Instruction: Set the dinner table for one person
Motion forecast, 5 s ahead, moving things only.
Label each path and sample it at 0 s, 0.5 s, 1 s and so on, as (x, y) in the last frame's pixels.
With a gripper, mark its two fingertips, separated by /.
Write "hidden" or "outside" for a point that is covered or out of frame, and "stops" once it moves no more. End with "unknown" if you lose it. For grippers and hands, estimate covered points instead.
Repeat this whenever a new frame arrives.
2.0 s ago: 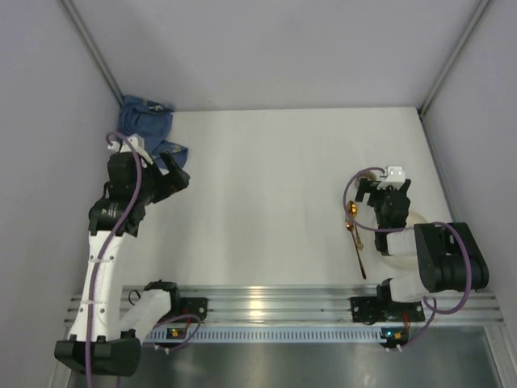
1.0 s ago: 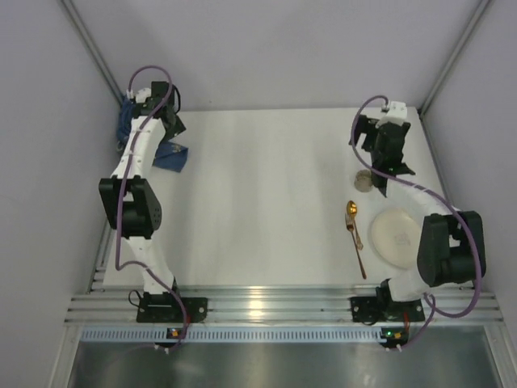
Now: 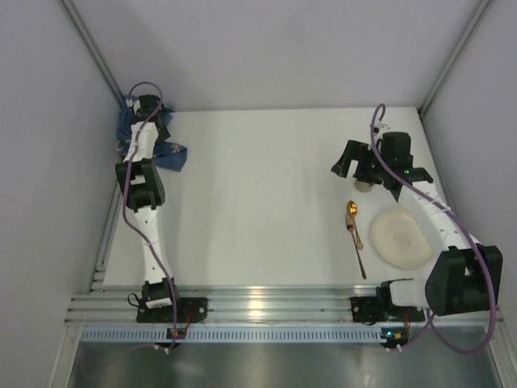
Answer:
blue cloth placemat: (150, 134) (179, 140) (277, 177) (273, 176) (271, 175) (271, 175) (272, 175) (270, 164) (263, 124) (253, 147) (254, 192)
robot's left gripper: (150, 147)/(162, 140) (193, 143)/(193, 143) (248, 189)/(271, 197) (252, 161)/(278, 161) (203, 172)/(227, 164) (204, 202)/(223, 195) (225, 202)/(225, 202) (211, 181)/(211, 181) (189, 82)/(189, 82) (172, 143)/(172, 143) (174, 200)/(174, 200)
robot's right gripper: (333, 169)/(357, 174) (332, 169)/(356, 173) (322, 163)/(343, 168) (306, 185)/(325, 195) (282, 195)/(300, 208) (269, 191)/(288, 201) (273, 206)/(273, 206) (287, 181)/(287, 181) (312, 76)/(312, 76) (326, 153)/(326, 153) (323, 216)/(323, 216)

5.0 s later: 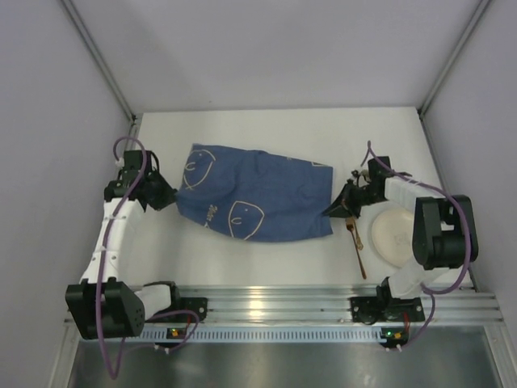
blue cloth placemat: (254, 195) (264, 151) (256, 104) (246, 199) (242, 210) (244, 212) (256, 204) stops
small beige cup: (365, 180) (365, 180) (365, 180) (365, 180) (365, 180) hidden (365, 180) (365, 180) (365, 180) (363, 177) (348, 154)
robot's left gripper: (175, 199)/(175, 199) (197, 119)/(197, 119) (181, 124)/(181, 124) (164, 221)/(182, 199) (170, 208)/(187, 187) (174, 203)/(191, 185) (186, 186)/(205, 172) (189, 192)/(208, 177) (184, 187)/(203, 170) (180, 198)/(201, 180) (179, 200)/(200, 182)
robot's right gripper: (323, 215)/(323, 215) (311, 95)/(311, 95) (328, 110)/(328, 110) (315, 192)/(327, 210) (283, 156)/(298, 165) (254, 165)/(269, 176) (286, 168)/(303, 178) (297, 147)/(319, 153) (375, 180)/(394, 196) (375, 184)/(383, 189) (356, 162)/(357, 162)

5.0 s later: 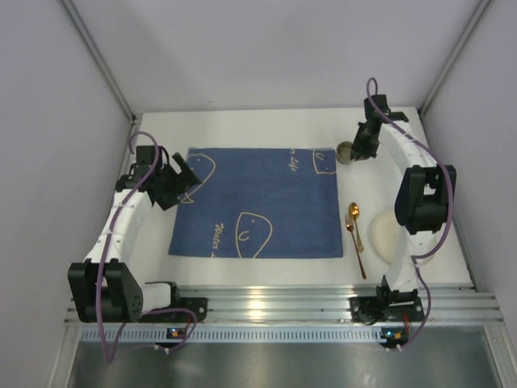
small beige cup: (347, 152) (317, 157) (310, 168) stops
gold spoon: (356, 224) (356, 224) (356, 224) (356, 224) (355, 224) (351, 223) (350, 223) (349, 223) (348, 223) (358, 222) (327, 189)
robot's left gripper: (180, 200)/(200, 182) (181, 203)/(202, 185) (181, 198)/(203, 181) (184, 202)/(208, 189) (182, 213)/(208, 201) (178, 215)/(204, 203) (175, 218)/(200, 203) (175, 220)/(199, 205) (176, 219)/(201, 205) (182, 220)/(206, 206) (180, 216)/(205, 202)
robot's right gripper: (353, 159)/(354, 160) (316, 163)/(322, 165) (316, 166)/(335, 170) (356, 220)/(361, 221) (359, 224)/(363, 225) (356, 221)/(360, 222) (352, 217)/(358, 218) (350, 228)/(355, 229) (350, 226)/(350, 226) (359, 224)/(359, 224) (333, 189)/(333, 189)

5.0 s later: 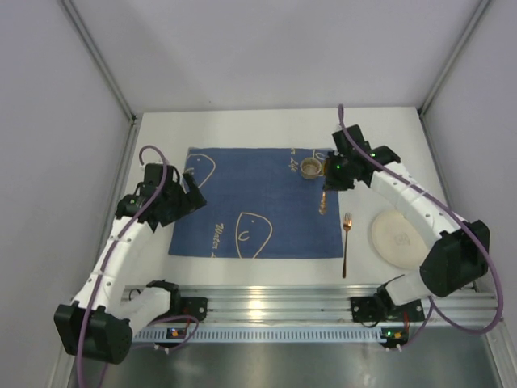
gold spoon: (325, 187) (304, 206) stops
copper fork: (346, 243) (346, 243) (346, 243) (345, 243) (345, 242) (344, 241) (345, 240) (349, 231) (323, 211) (305, 197) (305, 198)
robot's left gripper: (180, 216)/(205, 202) (170, 225)/(195, 210) (168, 230)/(193, 215) (176, 231)/(201, 217) (172, 231)/(197, 217) (171, 232)/(197, 218) (172, 232)/(197, 218) (193, 221)/(216, 209) (256, 202)/(276, 200) (290, 206)/(307, 206) (282, 196)/(300, 197)
robot's right gripper: (326, 188)/(326, 188) (302, 210)/(302, 210) (310, 213)/(326, 215) (349, 235)/(356, 237) (347, 233)/(353, 235) (346, 232)/(351, 233) (348, 233)/(348, 233) (356, 220)/(356, 220) (322, 174)/(323, 174) (305, 184)/(305, 184) (307, 189)/(307, 189)

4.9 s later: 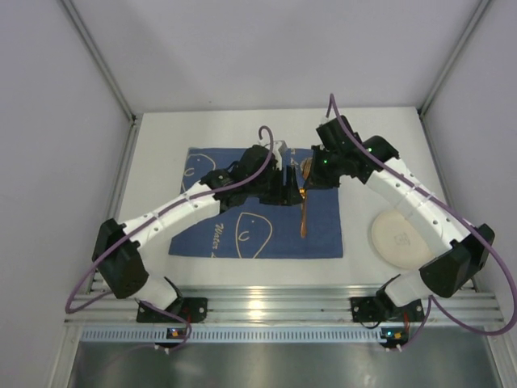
copper fork: (305, 198) (305, 200) (277, 198) (245, 197) (219, 208) (212, 210) stops
cream plate: (403, 238) (403, 238) (403, 238) (403, 238) (403, 238) (403, 238) (404, 238) (406, 237) (402, 228) (395, 211) (389, 200)
robot's left gripper: (285, 199)/(303, 200) (291, 202)/(305, 203) (311, 210)/(311, 210) (250, 212)/(250, 212) (222, 222)/(222, 222) (202, 225)/(211, 221) (195, 209)/(206, 205) (220, 219)/(230, 218) (221, 219)/(230, 218) (221, 220)/(229, 218) (229, 219)/(235, 218)
robot's right gripper: (306, 187)/(306, 187) (307, 188)/(307, 188) (306, 181)/(306, 181) (299, 184)/(324, 190) (304, 188)/(329, 194) (312, 187)/(337, 194) (382, 215)/(405, 232) (401, 223)/(420, 242) (387, 205)/(406, 220) (381, 172)/(399, 188) (396, 213)/(415, 231)

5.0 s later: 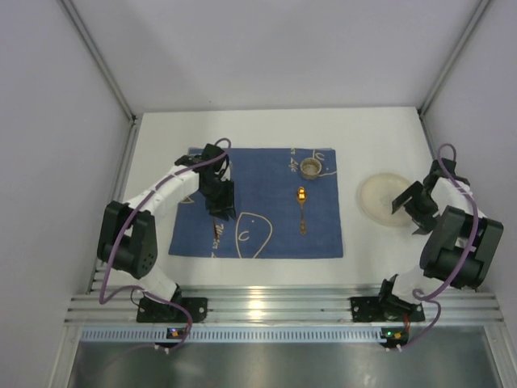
cream plate: (389, 200) (381, 196) (393, 151) (323, 168) (256, 206) stops
robot's left gripper: (229, 219)/(235, 218) (227, 221)/(234, 220) (224, 222)/(230, 221) (219, 215)/(225, 214) (204, 225)/(212, 224) (188, 217)/(208, 213) (174, 226)/(202, 225) (170, 198)/(195, 195) (173, 186)/(197, 184) (171, 191)/(196, 189) (171, 191)/(196, 189)
robot's right gripper: (395, 214)/(414, 232) (402, 216)/(402, 217) (415, 170)/(416, 171) (308, 185)/(309, 185) (283, 205)/(283, 205) (280, 203)/(299, 203) (307, 202)/(335, 199) (316, 204)/(343, 201) (323, 209)/(350, 207) (346, 198)/(377, 199) (369, 192)/(397, 196)

